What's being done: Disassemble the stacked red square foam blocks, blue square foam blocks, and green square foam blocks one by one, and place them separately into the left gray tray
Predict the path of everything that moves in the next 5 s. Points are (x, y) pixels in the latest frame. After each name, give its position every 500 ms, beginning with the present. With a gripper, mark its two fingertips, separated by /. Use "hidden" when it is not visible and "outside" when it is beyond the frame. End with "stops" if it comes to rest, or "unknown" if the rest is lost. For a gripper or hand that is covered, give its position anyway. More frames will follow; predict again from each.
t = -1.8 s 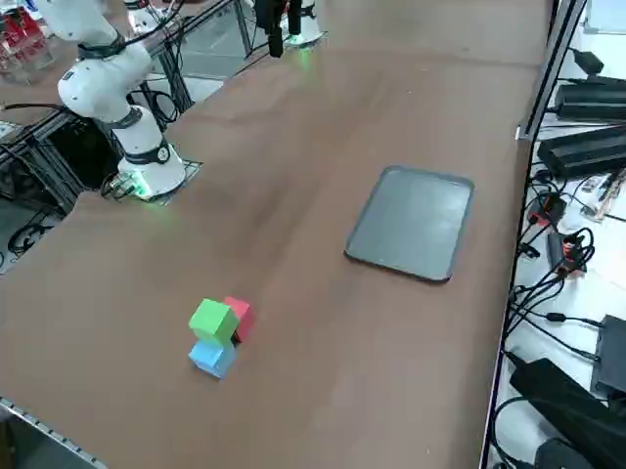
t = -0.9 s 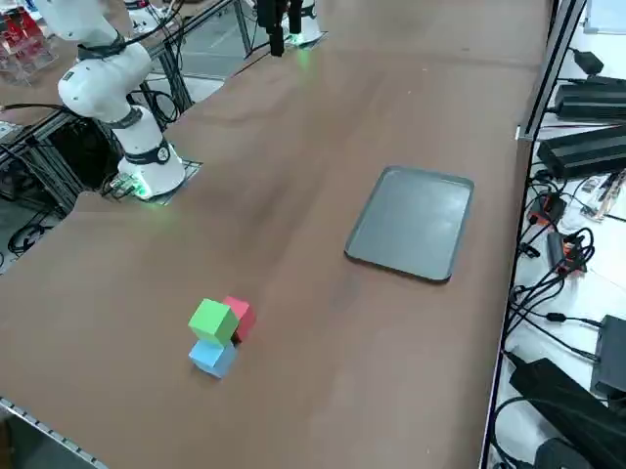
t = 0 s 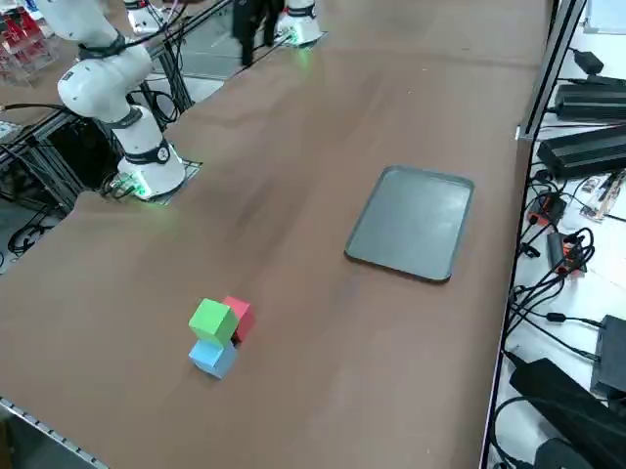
gripper: (246, 66)/(268, 47) (224, 144)/(252, 125) (203, 259)/(232, 229) (190, 307)/(218, 272) (196, 321)/(223, 285) (197, 327)/(224, 291) (200, 333)/(226, 298) (198, 336)/(225, 301) (197, 337)/(224, 302) (196, 343)/(222, 308) (200, 345)/(226, 311)

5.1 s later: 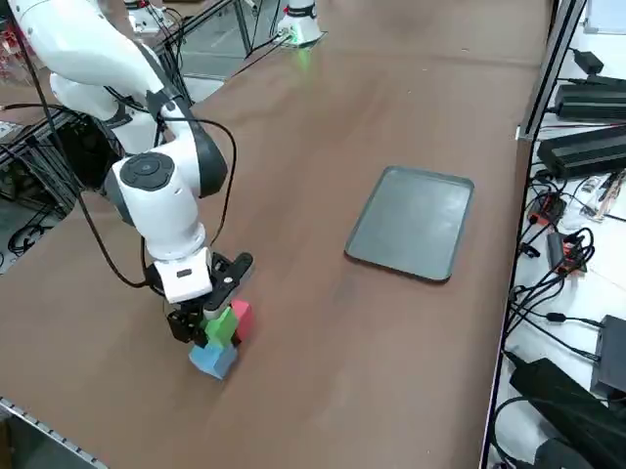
green foam block: (216, 325) (222, 321) (267, 267) (312, 213) (345, 195) (367, 215) (389, 234) (392, 237) stops
gripper: (201, 345)/(226, 311) (210, 338)/(230, 309) (228, 281)/(245, 252) (299, 210)/(312, 185) (353, 218)/(365, 197) (379, 243)/(390, 223) (384, 249)/(395, 229) (385, 251)/(399, 225) (387, 250)/(400, 224) (387, 232)/(401, 207) (345, 213)/(365, 190)

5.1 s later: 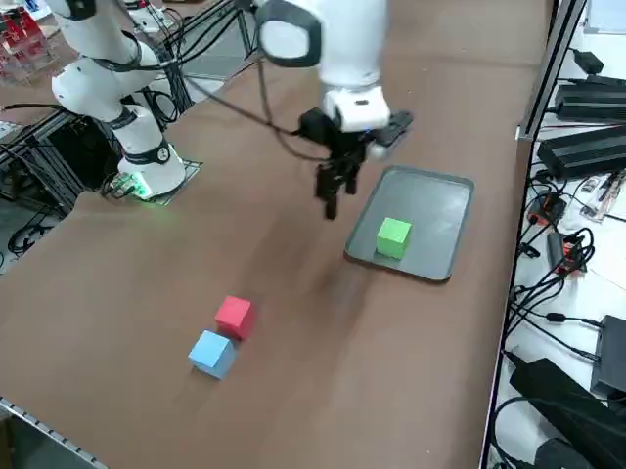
red foam block: (236, 319) (236, 319) (236, 319) (236, 319) (236, 319) (236, 319) (236, 318) (238, 317) (240, 315) (242, 314) (285, 251)
gripper: (327, 220)/(348, 196) (256, 286)/(281, 254) (226, 324)/(250, 291) (228, 327)/(251, 294) (225, 328)/(249, 296) (228, 330)/(251, 298) (227, 332)/(250, 299) (228, 332)/(250, 300) (233, 334)/(254, 303) (236, 333)/(254, 306) (268, 283)/(283, 257)

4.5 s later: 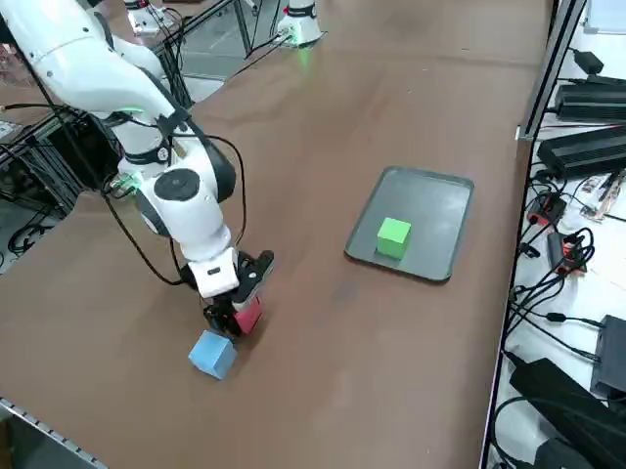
red foam block: (242, 314) (285, 251) (328, 189) (359, 162) (378, 171) (380, 170) (384, 179) (388, 191) (392, 199) stops
gripper: (236, 333)/(254, 306) (268, 283)/(283, 257) (326, 200)/(338, 178) (360, 175)/(370, 156) (373, 191)/(383, 172) (377, 187)/(386, 171) (382, 194)/(392, 176) (385, 209)/(394, 191) (390, 217)/(400, 199) (391, 215)/(402, 192) (394, 208)/(405, 186)

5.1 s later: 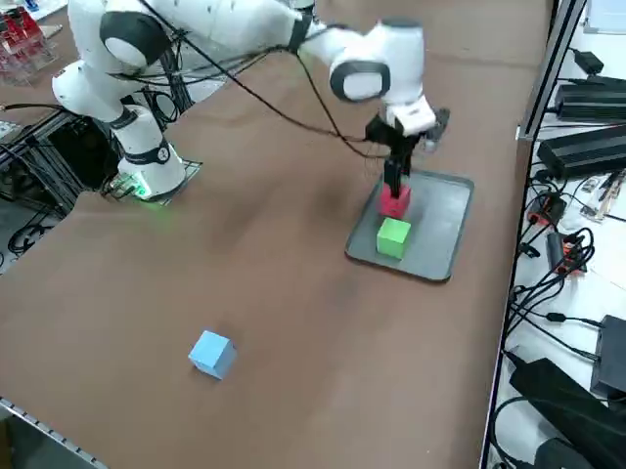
blue foam block: (212, 355) (212, 355) (212, 355) (212, 355) (212, 355) (212, 355) (212, 355) (212, 355) (212, 355) (226, 328) (240, 301)
gripper: (395, 197)/(406, 175) (379, 155)/(395, 136) (334, 152)/(359, 135) (275, 208)/(301, 183) (218, 315)/(246, 279) (206, 357)/(232, 319) (199, 372)/(226, 334) (202, 373)/(228, 335) (200, 375)/(224, 338) (197, 381)/(219, 348) (205, 377)/(224, 345)

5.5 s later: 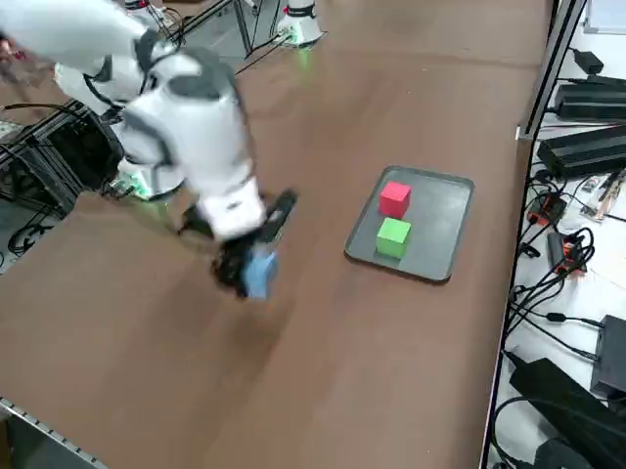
blue foam block: (254, 274) (286, 229) (318, 185) (340, 155) (352, 140) (366, 130) (387, 137) (404, 146) (405, 161) (406, 167) (405, 170)
gripper: (244, 294)/(261, 266) (291, 233)/(307, 210) (316, 196)/(332, 175) (321, 180)/(338, 159) (326, 168)/(345, 149) (349, 141)/(369, 124) (376, 141)/(395, 125) (389, 162)/(405, 148) (392, 177)/(407, 163) (394, 179)/(409, 165) (392, 182)/(410, 164)

